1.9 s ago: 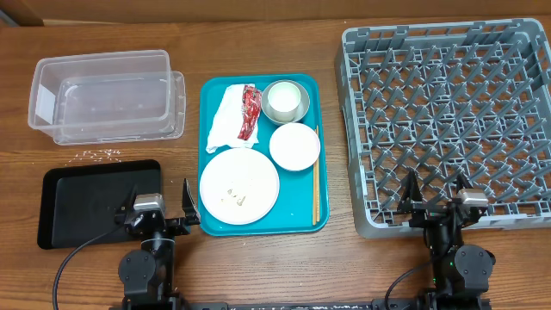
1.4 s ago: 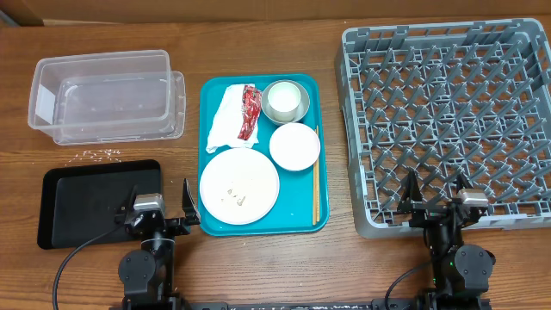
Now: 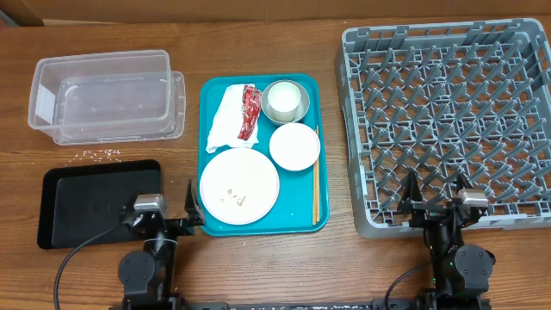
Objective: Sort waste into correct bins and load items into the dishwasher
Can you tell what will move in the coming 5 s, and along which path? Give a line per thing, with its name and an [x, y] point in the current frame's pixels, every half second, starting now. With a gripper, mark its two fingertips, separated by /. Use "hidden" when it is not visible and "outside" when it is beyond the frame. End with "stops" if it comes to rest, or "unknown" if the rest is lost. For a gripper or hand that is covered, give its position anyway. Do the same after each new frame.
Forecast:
red wrapper: [250, 112] [250, 112] [250, 112] [250, 112] [250, 112] [250, 112] [250, 112] [249, 113] [246, 109] [209, 93] [155, 83]
robot's left gripper: [149, 183]/[193, 180] [185, 171]/[215, 192] [158, 139]/[203, 146] [184, 95]/[226, 90] [210, 90]/[253, 96] [235, 122]/[259, 122] [241, 124]/[256, 123] [247, 127]/[253, 127] [247, 129]/[248, 129] [243, 99]/[243, 99] [138, 89]/[139, 89]

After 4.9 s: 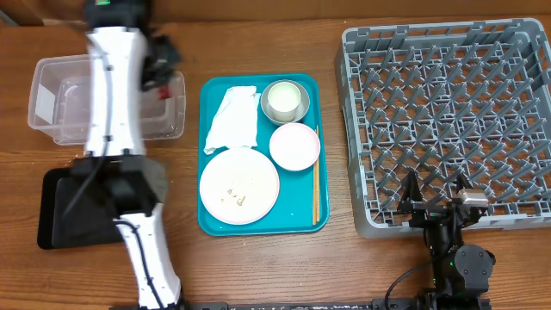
red wrapper: [161, 79] [132, 98] [135, 102] stops
robot's left gripper: [162, 84]/[162, 84] [110, 95]/[114, 85] [128, 92]/[147, 68] [202, 80]/[231, 70] [223, 108]/[243, 103] [240, 113]/[257, 108] [237, 123]/[252, 120] [240, 131]/[255, 129] [242, 134]/[250, 133] [245, 132]/[245, 132] [235, 121]/[235, 121]

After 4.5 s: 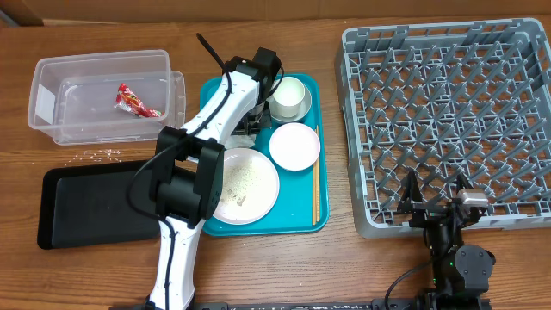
white paper napkin: [233, 119] [232, 110] [216, 93] [179, 65] [96, 65] [92, 91] [97, 99] stops
white paper napkin: hidden hidden [236, 120] [236, 120] [236, 120] [236, 120] [236, 120] [236, 120] [236, 120] [235, 117] [209, 100]
robot's left gripper: [245, 132]/[245, 132] [235, 121]/[235, 121] [230, 112]/[230, 112] [181, 85]/[182, 85] [112, 78]/[112, 77] [105, 87]/[109, 80] [116, 97]/[126, 83] [185, 84]/[208, 73] [201, 103]/[231, 99] [221, 116]/[225, 116] [208, 76]/[208, 76]

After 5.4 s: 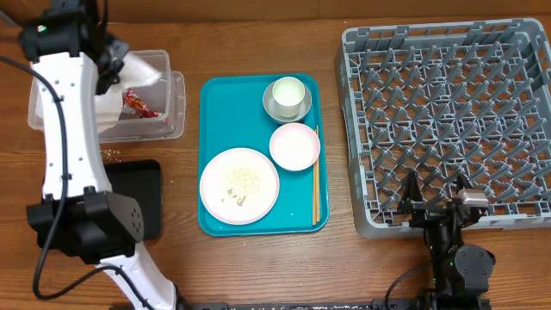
white paper napkin: [131, 74] [133, 87] [135, 101] hidden [135, 101] stops
robot's left gripper: [110, 73]/[110, 73] [106, 120]/[119, 81] [115, 84]/[142, 46] [199, 109]/[218, 102] [231, 123]/[253, 122] [140, 91]/[140, 91] [130, 111]/[130, 111] [126, 117]/[126, 117] [133, 112]/[134, 112] [129, 79]/[130, 79] [143, 89]/[149, 85]

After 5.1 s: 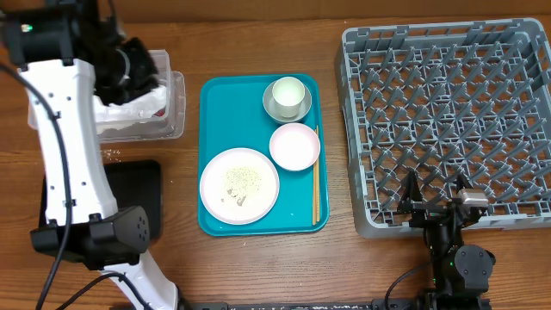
large white plate: [239, 186] [239, 186] [239, 186] [239, 186] [239, 186] [239, 186] [239, 187] [238, 189] [231, 191] [226, 182] [198, 159]
rice and food scraps: [238, 186] [238, 186] [238, 186] [238, 186] [238, 186] hidden hidden [237, 188] hidden [226, 177] [201, 157]
robot's left gripper: [161, 89]/[165, 85] [217, 158]/[229, 156] [254, 180]/[280, 183] [268, 180]/[279, 186] [274, 194]/[285, 200] [270, 197]/[282, 202] [266, 206]/[274, 209] [269, 207]/[269, 207] [263, 207]/[263, 207] [263, 194]/[263, 194] [242, 171]/[243, 171]

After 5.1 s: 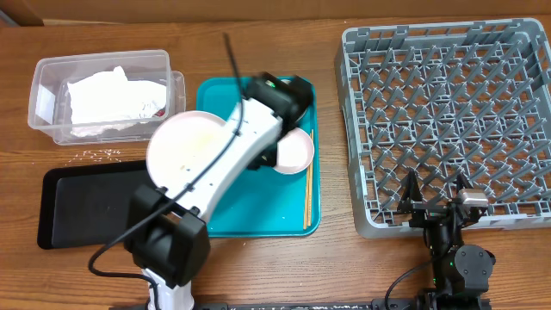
large white plate: [191, 154] [146, 159] [125, 169] [124, 174] [130, 174] [131, 174] [129, 173] [125, 170] [119, 170] [116, 173] [114, 175]
rice and food scraps: [195, 152] hidden [128, 170] [123, 178] [127, 184] [128, 192] [127, 199] [124, 203] stops
robot's left gripper: [233, 163]/[233, 163] [182, 153]/[182, 153] [161, 152]/[161, 152] [154, 148]/[154, 148] [153, 143]/[153, 143] [147, 142]/[148, 142] [136, 139]/[136, 139] [127, 136]/[127, 135] [108, 139]/[108, 139] [112, 151]/[112, 150] [99, 152]/[99, 152]

